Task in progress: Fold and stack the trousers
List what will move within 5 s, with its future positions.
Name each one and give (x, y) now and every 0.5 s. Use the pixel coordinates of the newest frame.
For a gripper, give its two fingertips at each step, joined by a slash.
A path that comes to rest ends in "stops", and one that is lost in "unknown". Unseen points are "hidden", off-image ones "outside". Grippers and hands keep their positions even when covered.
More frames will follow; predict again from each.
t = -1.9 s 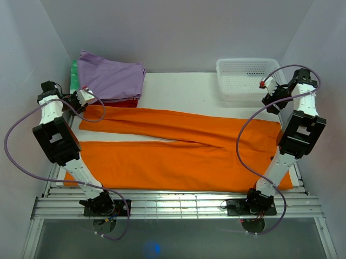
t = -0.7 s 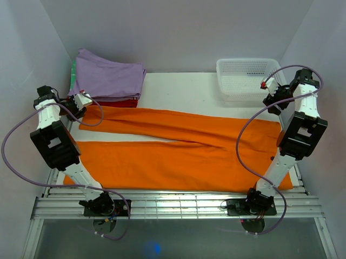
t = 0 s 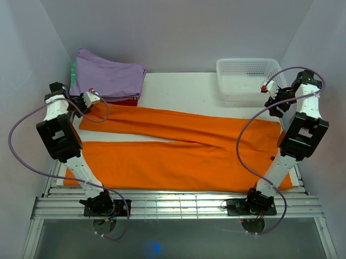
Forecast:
robot's left gripper: (91, 110)/(91, 111) (88, 108)/(92, 115) (85, 95)/(91, 107) (86, 99)/(91, 110) (88, 104)/(91, 110) (89, 106)/(92, 115) (88, 106)/(91, 113) (80, 105)/(88, 118) (72, 104)/(82, 116) (86, 101)/(93, 112) (98, 116)/(98, 116)

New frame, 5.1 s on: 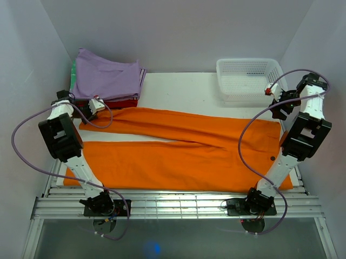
orange trousers: (183, 153) (183, 153) (183, 153) (183, 153) (182, 150) (179, 140) (178, 141) (180, 145) (188, 155) (190, 158) (185, 148)
robot's left gripper: (98, 117)/(98, 117) (98, 120)/(98, 120) (98, 121)/(98, 121) (98, 121)/(98, 121) (97, 120)/(97, 120) (78, 107)/(78, 107) (78, 114)/(78, 114) (76, 121)/(76, 121) (90, 184)/(90, 184) (89, 180)/(89, 180) (82, 125)/(82, 125)
robot's right gripper: (273, 118)/(278, 106) (257, 119)/(260, 108) (259, 116)/(261, 105) (263, 128)/(265, 115) (264, 120)/(264, 119) (275, 101)/(275, 100) (277, 104)/(277, 104) (279, 115)/(279, 115) (280, 162)/(280, 161) (278, 162)/(278, 162) (268, 155)/(268, 155)

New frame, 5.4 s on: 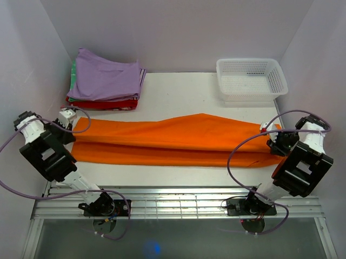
orange trousers: (181, 143) (180, 143) (180, 143) (180, 143) (180, 143) (180, 143) (178, 146) (176, 149) stops
robot's left gripper: (73, 137)/(76, 140) (62, 135)/(72, 145) (82, 145)/(90, 148) (81, 151)/(92, 150) (99, 114)/(112, 121) (166, 107)/(172, 110) (184, 133)/(184, 133) (180, 149)/(180, 149) (178, 143)/(183, 151) (179, 109)/(188, 116) (194, 131)/(195, 132)
robot's right gripper: (271, 154)/(272, 150) (289, 144)/(296, 130) (236, 145)/(237, 135) (217, 163)/(217, 163) (210, 156)/(211, 141) (209, 161)/(209, 161) (210, 165)/(211, 152) (208, 138)/(212, 130) (203, 137)/(205, 135) (206, 145)/(206, 145) (212, 128)/(221, 119)

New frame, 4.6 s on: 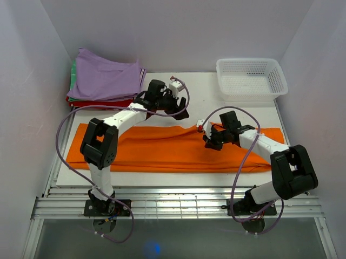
orange trousers: (176, 149) (176, 149) (176, 153) (176, 153) (176, 153) (176, 153) (180, 149) (183, 145) stops
robot's left gripper: (180, 110)/(189, 117) (195, 132)/(195, 132) (195, 150)/(195, 150) (195, 149)/(195, 149) (195, 149)/(195, 149) (195, 149)/(195, 149) (140, 116)/(148, 123) (87, 152)/(94, 156) (147, 140)/(149, 149) (196, 149)/(198, 156) (205, 151)/(206, 158)
robot's right gripper: (205, 146)/(206, 146) (212, 127)/(221, 118) (207, 131)/(214, 123) (205, 139)/(210, 132) (204, 129)/(209, 124) (208, 135)/(208, 134) (209, 122)/(210, 122) (212, 121)/(212, 121) (211, 120)/(211, 120) (208, 120)/(208, 120) (208, 120)/(208, 120)

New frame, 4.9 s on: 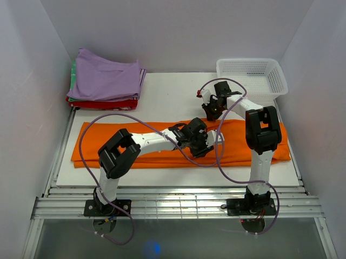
orange trousers: (183, 144) (183, 144) (183, 146) (183, 148) (183, 148) (181, 148) (181, 147) (182, 150) (183, 152) (182, 151) (178, 147)
robot's left gripper: (203, 150)/(205, 157) (206, 157)/(206, 160) (209, 165)/(209, 165) (212, 171)/(212, 171) (213, 170)/(213, 174) (178, 127)/(185, 139) (116, 146)/(126, 148) (101, 146)/(110, 146) (74, 137)/(86, 134) (79, 154)/(88, 151) (74, 138)/(83, 136)
robot's right gripper: (208, 120)/(208, 120) (208, 120)/(208, 120) (207, 120)/(207, 120) (207, 120)/(207, 120) (206, 119)/(206, 119) (215, 116)/(226, 109) (261, 143)/(269, 139) (268, 168)/(277, 163) (258, 144)/(270, 136) (259, 153)/(267, 146) (244, 157)/(251, 152)

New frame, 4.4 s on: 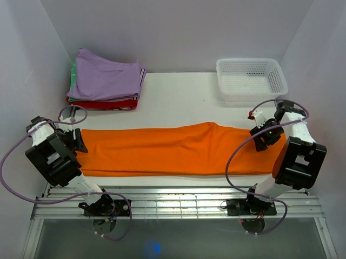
orange trousers: (183, 152) (178, 148) (174, 144) (169, 140) (169, 140) (169, 140) (169, 140) (169, 140) (170, 140) stops
robot's left gripper: (77, 154)/(87, 151) (79, 146)/(86, 144) (65, 135)/(79, 131) (71, 151)/(83, 145) (69, 151)/(81, 145) stops
robot's right gripper: (257, 151)/(265, 144) (252, 161)/(260, 156) (255, 142)/(264, 136) (259, 161)/(268, 156) (263, 159)/(272, 153) (275, 164)/(283, 155) (270, 171)/(274, 157) (269, 159)/(270, 158) (273, 156)/(273, 156) (278, 158)/(278, 158) (283, 156)/(283, 156)

